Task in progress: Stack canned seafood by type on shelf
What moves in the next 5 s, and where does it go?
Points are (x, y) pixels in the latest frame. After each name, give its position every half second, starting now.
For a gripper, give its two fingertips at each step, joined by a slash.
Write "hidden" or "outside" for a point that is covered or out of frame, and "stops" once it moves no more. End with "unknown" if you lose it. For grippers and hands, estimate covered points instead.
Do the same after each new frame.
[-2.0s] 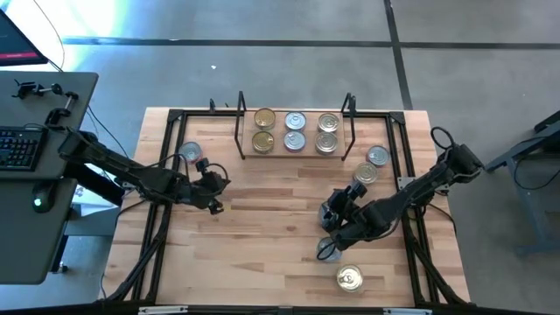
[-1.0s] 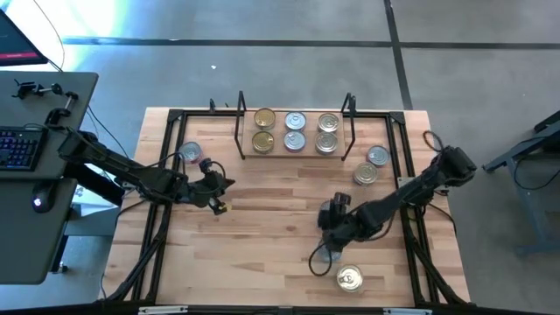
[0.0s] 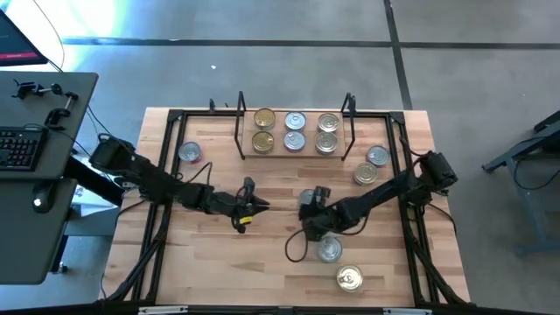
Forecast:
silver can with pale label: (309, 199) (284, 200) (283, 201) (282, 188) (279, 153) (273, 120) (267, 115) stops
robot's left gripper: (270, 205)/(269, 208) (276, 206)/(272, 215) (279, 201)/(276, 209) (278, 204)/(276, 209) (268, 170)/(268, 175) (270, 119)/(269, 124) (263, 114)/(261, 119) stops
robot's right gripper: (306, 211)/(306, 211) (283, 209)/(283, 209) (281, 207)/(281, 207) (281, 210)/(282, 208) (296, 212)/(297, 206) (301, 212)/(302, 207) stops

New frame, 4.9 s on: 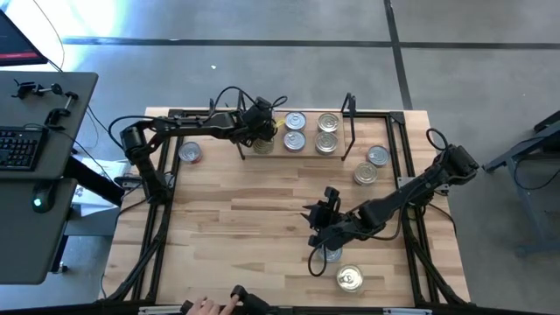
pale gold can: (365, 174) (365, 174) (365, 174) (365, 174) (365, 174) (365, 174) (365, 174) (366, 173) (367, 173) (358, 176) (347, 181)
robot's left gripper: (265, 111)/(258, 124) (274, 115)/(275, 132) (280, 175)/(278, 193) (269, 193)/(269, 212) (269, 193)/(269, 212) (269, 193)/(269, 212) (269, 194)/(269, 212) (269, 194)/(269, 213) (269, 196)/(269, 214) (269, 196)/(268, 215) (265, 193)/(265, 211)
robot's right gripper: (302, 213)/(304, 208) (302, 212)/(304, 207) (294, 210)/(297, 203) (321, 250)/(323, 241) (355, 253)/(359, 247) (360, 191)/(365, 186) (376, 170)/(381, 166) (377, 155)/(377, 154) (383, 162)/(383, 162) (373, 184)/(373, 184) (341, 214)/(341, 214)

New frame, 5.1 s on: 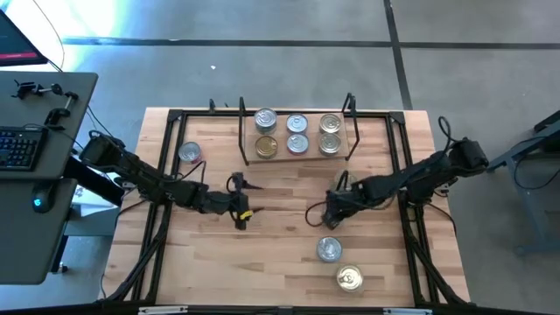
silver can with red label: hidden (310, 209) (310, 210) (310, 210) (310, 210) (290, 195) (289, 195) (283, 204) (283, 204) (264, 211) (258, 217)
robot's left gripper: (263, 189)/(264, 206) (253, 165)/(257, 180) (247, 148)/(250, 163) (248, 153)/(251, 168) (273, 201)/(268, 219) (271, 203)/(266, 219) (283, 201)/(279, 211) (281, 216)/(281, 216) (274, 206)/(271, 213) (276, 218)/(273, 223) (252, 218)/(249, 225)
robot's right gripper: (333, 214)/(333, 214) (308, 196)/(308, 196) (328, 178)/(328, 178) (315, 179)/(315, 179) (323, 220)/(323, 220) (298, 201)/(298, 201) (287, 217)/(288, 209) (296, 202)/(299, 192) (296, 227)/(297, 217) (292, 203)/(296, 194) (282, 213)/(285, 203)

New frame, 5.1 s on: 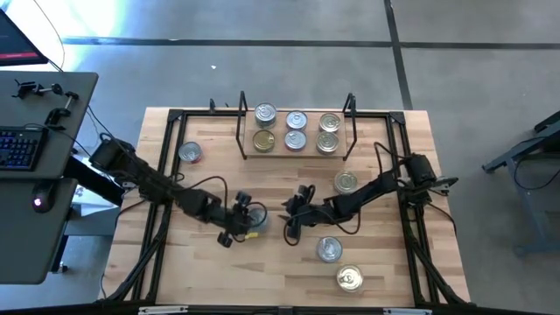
silver can with red label: (256, 219) (253, 222) (255, 221) (259, 216) (262, 214) (266, 211) (268, 209) (269, 208) (272, 208) (275, 211) (275, 204)
robot's left gripper: (252, 220)/(249, 226) (239, 220)/(236, 226) (244, 232)/(242, 237) (253, 228)/(253, 228) (255, 225)/(252, 230) (262, 221)/(261, 221) (267, 219)/(266, 220) (267, 217)/(265, 221) (271, 215)/(271, 215) (276, 213)/(276, 213) (270, 217)/(270, 217)
robot's right gripper: (279, 215)/(282, 205) (276, 211)/(279, 202) (274, 220)/(276, 209) (273, 231)/(272, 220) (268, 221)/(269, 209) (273, 228)/(271, 217) (277, 225)/(273, 213) (275, 225)/(273, 213) (281, 225)/(277, 213) (280, 220)/(277, 208) (279, 213)/(278, 212)

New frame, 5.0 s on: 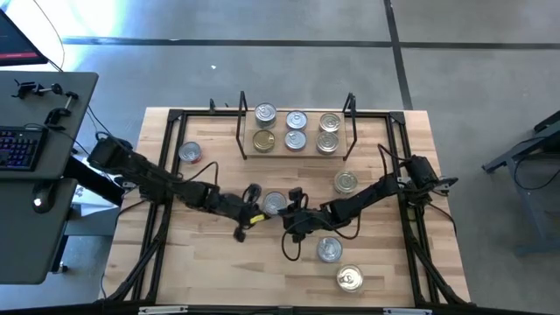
silver can with red label: (275, 204) (276, 203) (279, 202) (278, 209) (277, 207) (278, 206) (278, 206) (280, 208) (281, 210) (291, 162) hidden
robot's left gripper: (270, 217)/(270, 217) (273, 212)/(270, 218) (275, 212)/(274, 213) (278, 211)/(278, 211) (274, 218)/(273, 220) (274, 212)/(272, 215) (276, 215)/(276, 215) (277, 216)/(277, 216) (276, 211)/(276, 211) (259, 206)/(259, 206) (253, 214)/(253, 214)
robot's right gripper: (279, 213)/(278, 212) (285, 210)/(286, 202) (287, 223)/(285, 213) (283, 221)/(281, 207) (285, 220)/(286, 206) (287, 225)/(290, 210) (291, 228)/(290, 213) (285, 220)/(284, 207) (285, 214)/(285, 208) (296, 169)/(297, 163) (300, 120)/(300, 114)

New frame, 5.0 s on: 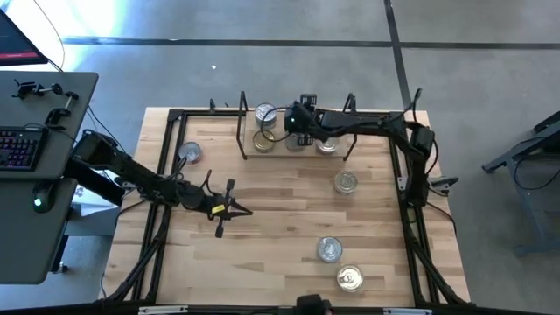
robot's left gripper: (253, 214)/(253, 214) (252, 214)/(252, 214) (252, 214)/(252, 214) (249, 203)/(249, 203) (216, 169)/(216, 169) (194, 158)/(194, 158) (192, 152)/(192, 152) (206, 169)/(206, 169) (220, 199)/(220, 199) (231, 188)/(231, 188) (245, 197)/(245, 197)
robot's right gripper: (300, 120)/(300, 114) (301, 126)/(301, 117) (300, 126)/(301, 112) (267, 200)/(270, 185) (283, 215)/(289, 200) (310, 220)/(316, 205) (311, 224)/(316, 209) (312, 229)/(318, 214) (307, 216)/(315, 202) (340, 191)/(350, 180) (345, 185)/(354, 179)

